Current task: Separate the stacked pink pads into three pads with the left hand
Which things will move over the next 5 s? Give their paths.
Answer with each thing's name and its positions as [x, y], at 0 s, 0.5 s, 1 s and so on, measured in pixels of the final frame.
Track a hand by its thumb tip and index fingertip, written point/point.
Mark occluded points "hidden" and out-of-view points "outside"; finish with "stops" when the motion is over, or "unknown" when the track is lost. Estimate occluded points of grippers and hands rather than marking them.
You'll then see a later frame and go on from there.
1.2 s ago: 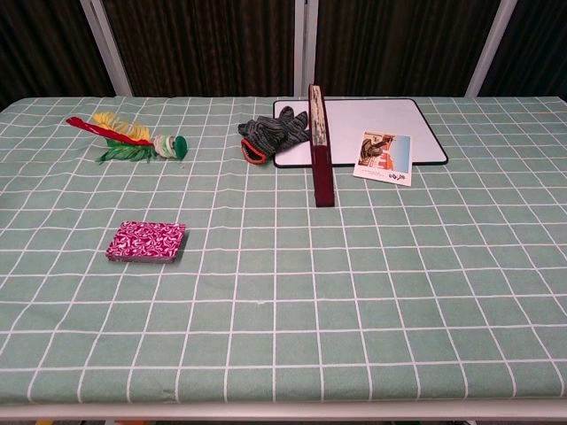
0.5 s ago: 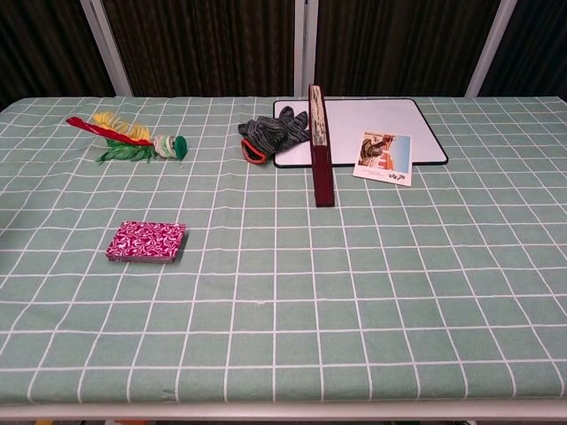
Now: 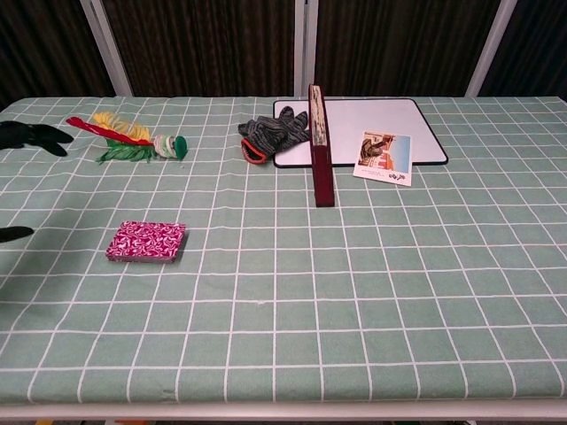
pink patterned pad: [146, 240] [146, 240] [146, 240] [148, 239] [149, 238] [148, 235] [146, 223] [124, 194] [95, 179] [95, 200] [95, 200]
left robot hand: [33, 231]/[66, 154] [111, 257]/[141, 189] [128, 261]/[148, 206] [134, 261]/[151, 216] [140, 258]/[151, 219] [140, 254]/[150, 217] [139, 242]/[146, 206] [118, 213]/[121, 179] [87, 192]/[91, 155] [96, 214]/[110, 167] [124, 238]/[146, 193]

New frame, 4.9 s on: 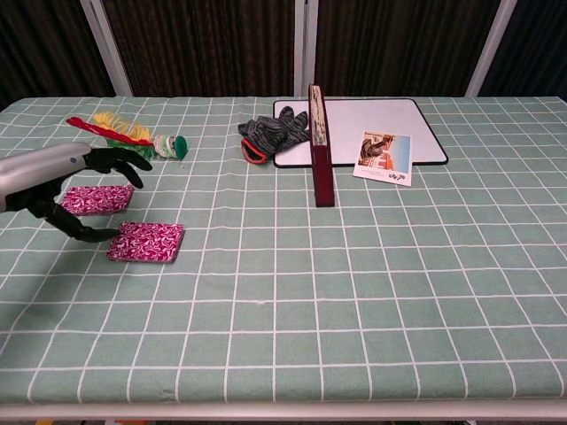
pink patterned pad: [145, 242] [145, 242] [144, 243] [144, 243] [144, 243] [144, 241] [146, 232] [165, 204] [200, 189] [206, 197] [206, 197]
left robot hand: [119, 232]/[142, 187] [139, 256]/[157, 211] [142, 261]/[155, 222] [140, 261]/[152, 223] [139, 263]/[151, 224] [140, 259]/[151, 223] [144, 250]/[153, 215] [166, 222]/[172, 187] [197, 202]/[204, 166] [182, 190]/[206, 122] outside

